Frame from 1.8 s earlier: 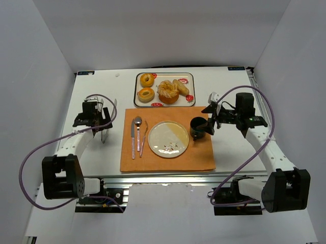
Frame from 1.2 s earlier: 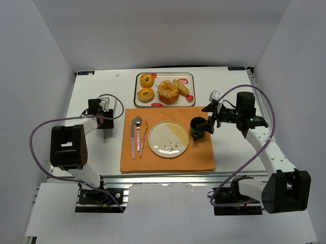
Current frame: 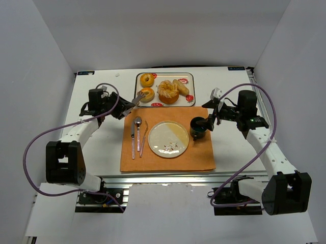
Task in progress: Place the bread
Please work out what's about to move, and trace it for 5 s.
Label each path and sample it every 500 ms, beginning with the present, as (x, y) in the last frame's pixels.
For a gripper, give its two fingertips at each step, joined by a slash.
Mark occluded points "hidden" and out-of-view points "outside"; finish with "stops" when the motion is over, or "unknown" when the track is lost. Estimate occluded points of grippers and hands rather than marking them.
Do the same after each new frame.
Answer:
metal tongs: (130, 106) (132, 106) (133, 106) (138, 113) (148, 133) (150, 139) (148, 134) (138, 109) (137, 95) (138, 90) (138, 91)
bagel with pale sides: (146, 95) (146, 94) (147, 92) (154, 95) (168, 119) (172, 130) stops
robot's left gripper: (130, 111)/(134, 105) (133, 111)/(136, 105) (136, 108)/(137, 105) (134, 113)/(136, 111) (145, 143)/(147, 141) (146, 147)/(151, 143) (143, 141)/(148, 137) (137, 112)/(139, 109) (137, 99)/(139, 94) (138, 97)/(138, 91) (139, 96)/(139, 93)

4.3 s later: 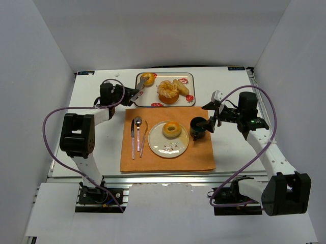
metal tongs: (138, 90) (138, 91) (136, 95) (139, 119) (145, 137) (149, 139) (150, 138) (150, 136) (150, 135) (148, 134) (134, 125)
golden bagel: (147, 79) (148, 79) (148, 77) (156, 100) (166, 120) (171, 124) stops
robot's left gripper: (137, 96)/(138, 91) (138, 97)/(139, 93) (136, 99)/(137, 96) (134, 133)/(135, 130) (147, 146)/(148, 143) (144, 149)/(148, 143) (143, 147)/(147, 140) (144, 143)/(147, 139) (144, 143)/(146, 139) (143, 143)/(145, 139) (135, 135)/(136, 133)

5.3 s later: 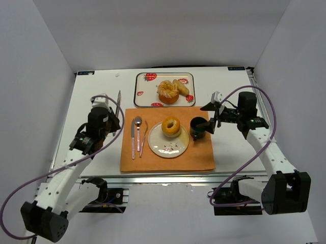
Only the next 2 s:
metal tongs: (117, 112) (102, 122) (97, 125) (94, 126) (91, 127)
robot's left gripper: (115, 120)/(118, 120) (98, 128)/(100, 128) (93, 131)/(98, 130) (91, 133)/(99, 131) (86, 133)/(96, 130)

